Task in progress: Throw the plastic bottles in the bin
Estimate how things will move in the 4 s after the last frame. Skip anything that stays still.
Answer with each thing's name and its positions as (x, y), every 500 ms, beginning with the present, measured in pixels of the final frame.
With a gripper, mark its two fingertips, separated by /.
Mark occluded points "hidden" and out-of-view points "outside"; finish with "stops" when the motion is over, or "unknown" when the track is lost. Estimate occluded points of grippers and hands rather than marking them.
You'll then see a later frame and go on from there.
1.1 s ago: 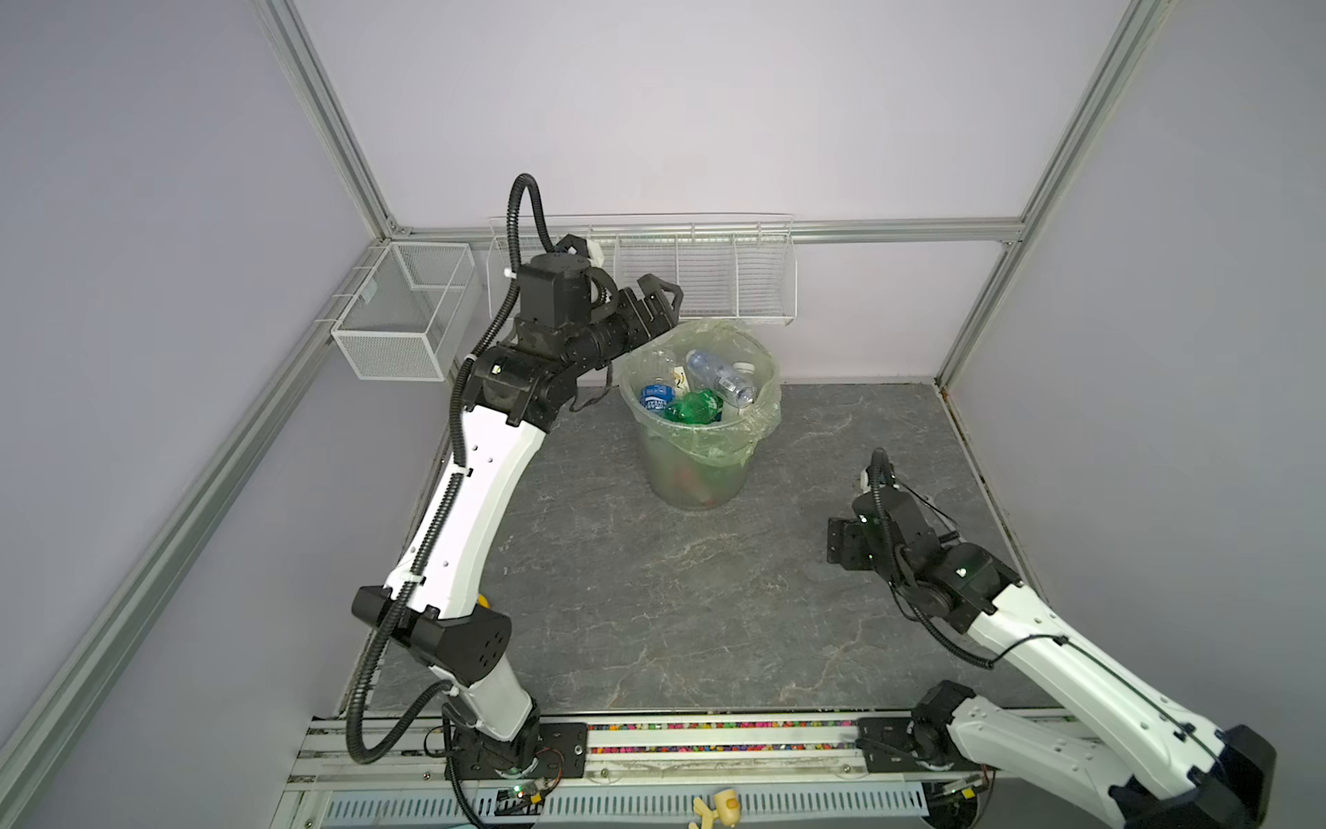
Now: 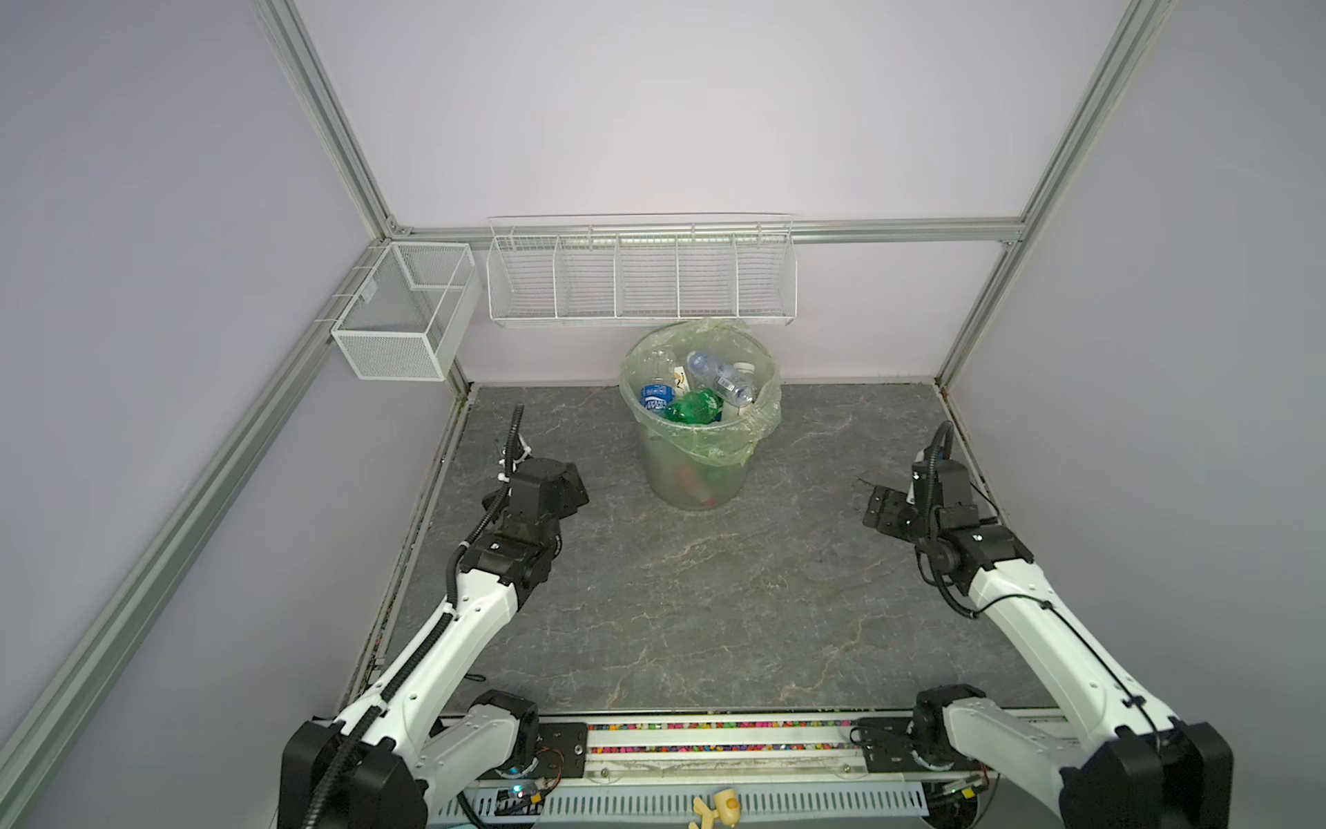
left gripper: (530, 468)/(574, 468) (482, 508)/(538, 485) (467, 519)/(528, 490) (485, 504)/(545, 485) stops
right gripper: (866, 522)/(874, 489) (885, 528)/(901, 497) (890, 529)/(909, 499) (895, 520)/(922, 493) (895, 495)/(955, 499) (866, 499)/(926, 499) stops

